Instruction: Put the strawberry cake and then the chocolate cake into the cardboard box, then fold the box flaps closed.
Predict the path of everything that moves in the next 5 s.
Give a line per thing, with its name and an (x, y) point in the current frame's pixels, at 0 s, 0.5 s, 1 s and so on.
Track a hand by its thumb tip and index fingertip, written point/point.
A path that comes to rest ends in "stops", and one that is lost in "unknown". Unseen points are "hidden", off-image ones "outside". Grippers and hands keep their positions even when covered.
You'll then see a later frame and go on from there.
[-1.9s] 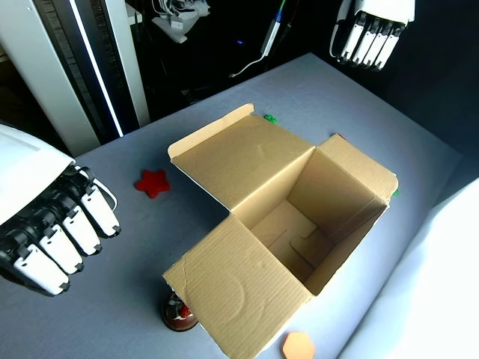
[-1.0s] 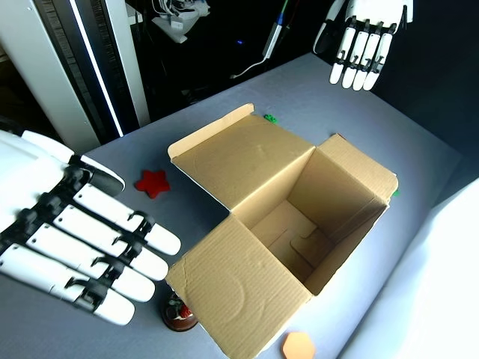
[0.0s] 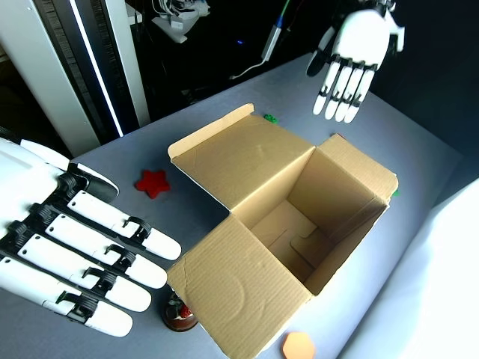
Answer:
left robot hand: (115, 196)/(178, 254) (83, 219)/(174, 262) (82, 221)/(175, 262) (83, 221)/(175, 261) (83, 221)/(175, 261) (83, 221)/(174, 260) (84, 220)/(175, 260) (85, 220)/(175, 260) (87, 219)/(176, 260) stops
right robot hand: (310, 74)/(316, 113) (311, 101)/(307, 137) (316, 123)/(312, 156) (321, 139)/(324, 170) (322, 149)/(326, 177) (323, 157)/(328, 182) (325, 158)/(330, 180) (328, 153)/(333, 174) (331, 149)/(335, 167) (344, 133)/(347, 151) (356, 119)/(355, 138)

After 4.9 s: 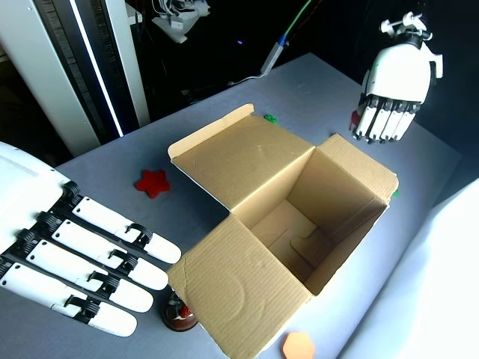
strawberry cake: (367, 120) (367, 124) (366, 128) (349, 152) hidden hidden (300, 219) (296, 216) (291, 213) stops
left robot hand: (90, 218)/(178, 257) (86, 232)/(166, 282) (83, 246)/(154, 307) (74, 267)/(137, 342) (79, 274)/(137, 355) (106, 270)/(162, 347) (137, 268)/(189, 339) (154, 275)/(204, 344) (171, 283)/(218, 349) (174, 280)/(222, 349) (172, 289)/(197, 325)
right robot hand: (357, 118)/(358, 137) (352, 123)/(344, 144) (348, 129)/(331, 152) (331, 149)/(310, 175) (314, 167)/(293, 204) (325, 161)/(307, 212) (345, 144)/(332, 203) (347, 122)/(337, 170) (349, 100)/(341, 138) (321, 101)/(314, 141) (324, 101)/(327, 139)

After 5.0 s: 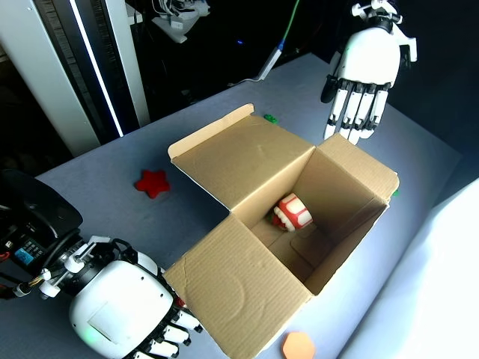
chocolate cake: (178, 307) (168, 303) (172, 303) (175, 304) hidden hidden hidden hidden (293, 271) stops
left robot hand: (172, 289)/(197, 325) (161, 286)/(183, 325) (163, 281)/(192, 331) (198, 250)/(233, 291) (262, 203)/(299, 216) (284, 198)/(319, 209) (277, 185)/(360, 204) (254, 177)/(370, 202) (221, 220)/(283, 296) (146, 315)/(153, 358) (122, 325)/(134, 358)
right robot hand: (324, 101)/(327, 139) (315, 101)/(320, 140) (312, 101)/(328, 141) (311, 106)/(334, 144) (312, 115)/(338, 146) (312, 119)/(339, 146) (314, 121)/(343, 147) (325, 119)/(358, 153) (329, 115)/(366, 151) (324, 112)/(359, 143) (315, 115)/(344, 157)

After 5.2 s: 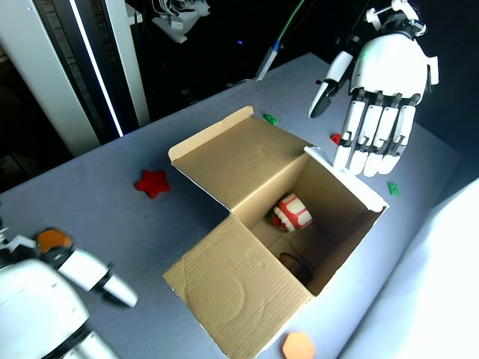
cardboard box: (272, 225) (272, 227) (277, 222) (285, 212) (286, 207) (286, 208) (284, 207) (284, 207) (282, 202) (286, 206) (294, 216)
left robot hand: (134, 304)/(153, 358) (166, 267)/(193, 343) (199, 230)/(230, 317) (223, 197)/(259, 269) (227, 177)/(280, 227) (223, 178)/(275, 233) (209, 173)/(260, 233) (155, 195)/(189, 277) (141, 198)/(170, 285) (145, 194)/(181, 271) (146, 194)/(189, 255)
right robot hand: (311, 117)/(338, 168) (300, 130)/(321, 184) (292, 139)/(308, 194) (301, 135)/(322, 189) (327, 121)/(358, 175) (332, 111)/(360, 159) (293, 106)/(307, 149) (259, 111)/(271, 141) (244, 101)/(257, 128) (254, 104)/(267, 140) (270, 122)/(284, 169)

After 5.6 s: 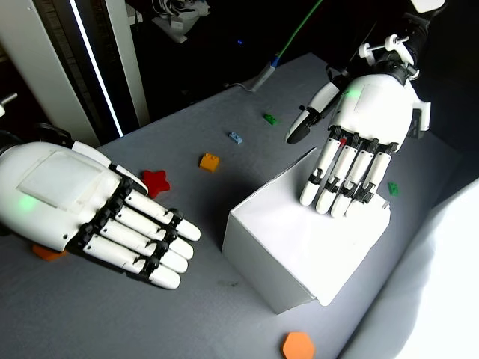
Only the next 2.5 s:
left robot hand: (146, 194)/(198, 237) (164, 177)/(202, 198) (182, 160)/(206, 159) (189, 159)/(204, 135) (153, 205)/(178, 165) (128, 197)/(174, 159)
right robot hand: (289, 142)/(305, 204) (283, 110)/(297, 170) (278, 79)/(289, 135) (271, 53)/(277, 99) (262, 51)/(259, 63) (270, 40)/(265, 52)

